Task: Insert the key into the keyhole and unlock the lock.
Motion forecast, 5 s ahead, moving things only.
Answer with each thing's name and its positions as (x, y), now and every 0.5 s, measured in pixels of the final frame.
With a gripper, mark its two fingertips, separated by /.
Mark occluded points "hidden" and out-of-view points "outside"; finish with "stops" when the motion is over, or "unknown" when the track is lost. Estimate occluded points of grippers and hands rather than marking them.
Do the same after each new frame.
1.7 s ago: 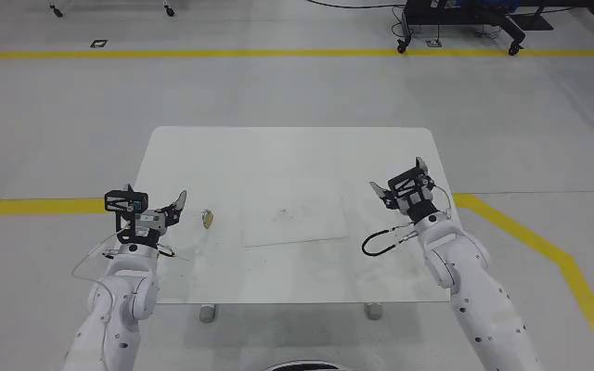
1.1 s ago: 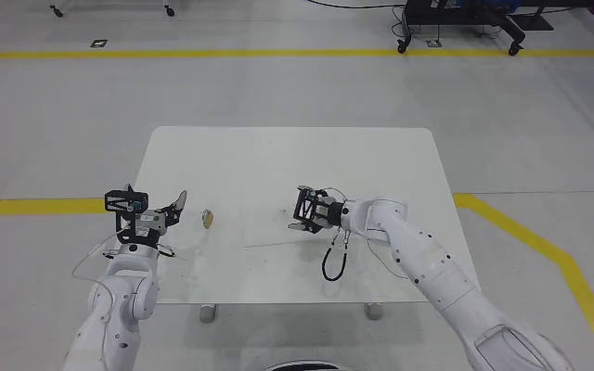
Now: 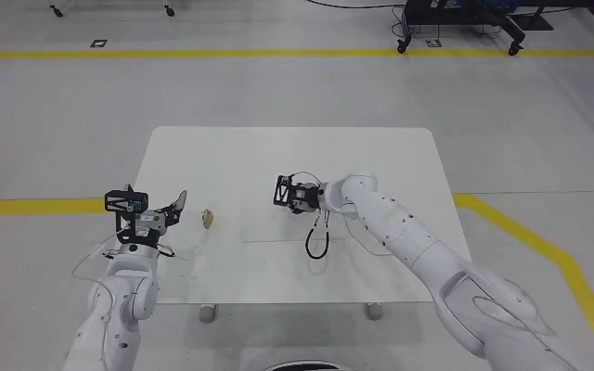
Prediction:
small silver key: hidden hidden hidden (302, 183) (301, 180) (296, 180) (292, 180) (289, 186) (289, 196) stops
robot's left gripper: (129, 187)/(191, 194) (129, 187)/(191, 194) (131, 184)/(194, 191) (228, 186)/(244, 193) (269, 184)/(278, 187) (288, 184)/(292, 185) (289, 183)/(289, 183) (281, 181)/(281, 181) (286, 196)/(286, 196) (283, 195)/(288, 198) (180, 169)/(215, 198)
robot's right gripper: (279, 200)/(279, 199) (307, 179)/(307, 178) (318, 174)/(318, 174) (294, 177)/(294, 177) (301, 173)/(301, 173) (293, 175)/(293, 175) (290, 177)/(290, 177) (289, 191)/(287, 188) (289, 202)/(289, 201) (292, 203)/(292, 203) (301, 196)/(301, 196)

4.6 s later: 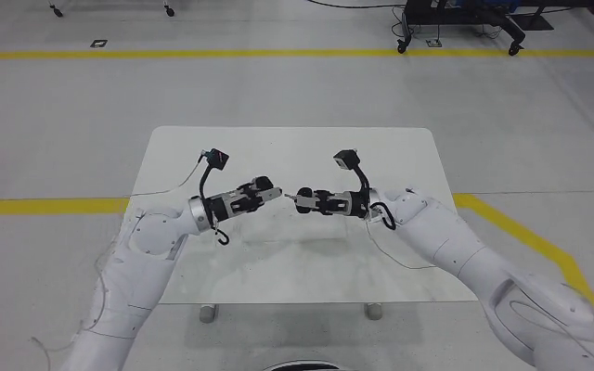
brass padlock: hidden hidden hidden (211, 216) (216, 207) (221, 198) (244, 194) (264, 204) (271, 202) (267, 194) (265, 186)
small silver key: (291, 197) (294, 195) (297, 193) (299, 191) (299, 191) (299, 191) (299, 191) (296, 170) (283, 167) (283, 168) (292, 170)
robot's left gripper: (272, 186)/(281, 192) (166, 175)/(204, 208) (177, 206)/(221, 229) (191, 212)/(219, 223) (204, 214)/(211, 216) (208, 207)/(208, 207) (245, 188)/(245, 188) (262, 200)/(262, 200) (272, 198)/(272, 198) (274, 188)/(274, 188) (277, 175)/(276, 174)
robot's right gripper: (294, 201)/(294, 201) (301, 196)/(301, 196) (301, 196)/(301, 196) (301, 196)/(301, 196) (301, 196)/(301, 196) (301, 196)/(301, 196) (301, 196)/(301, 196) (300, 174)/(300, 174) (283, 171)/(283, 171) (279, 178)/(279, 178) (298, 171)/(297, 171)

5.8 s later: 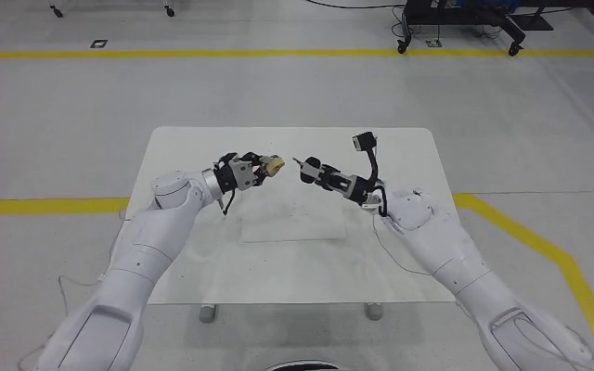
brass padlock: (273, 165) (284, 154) (289, 156) (289, 158) (292, 161) (294, 164) (295, 165) (295, 165) (295, 166) (298, 165) (301, 164)
small silver key: (299, 162) (305, 169) (306, 172) (303, 171) (303, 171) (302, 172) (304, 173) (305, 173) (305, 174) (308, 175) (312, 174)
robot's left gripper: (280, 160)/(280, 159) (291, 145)/(291, 144) (293, 151)/(293, 150) (293, 152)/(293, 152) (295, 156)/(295, 156) (297, 160)/(297, 160) (297, 161)/(297, 161) (298, 160)/(298, 160) (299, 160)/(299, 160) stops
robot's right gripper: (300, 167)/(300, 167) (306, 174)/(306, 174) (304, 174)/(304, 174) (301, 175)/(301, 175) (301, 171)/(302, 172) (299, 172)/(300, 173) (300, 171)/(301, 175) (303, 174)/(303, 174) (304, 175)/(304, 175) (307, 175)/(307, 175) (312, 174)/(312, 175)

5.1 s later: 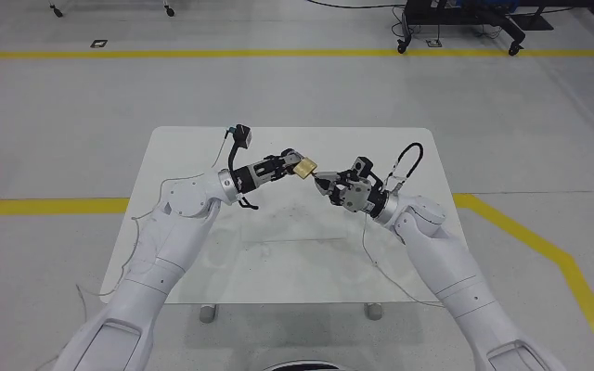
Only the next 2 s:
brass padlock: (302, 164) (303, 177) (296, 188) (290, 198) (285, 207)
small silver key: (313, 174) (311, 189) (302, 200) (293, 210) (286, 219)
robot's left gripper: (301, 157)/(301, 157) (301, 165)/(301, 165) (288, 203)/(289, 203) (250, 182)/(283, 167) (216, 173)/(249, 155)
robot's right gripper: (313, 174)/(313, 174) (366, 141)/(342, 173) (383, 137)/(352, 175) (383, 137)/(352, 175) (450, 119)/(406, 144)

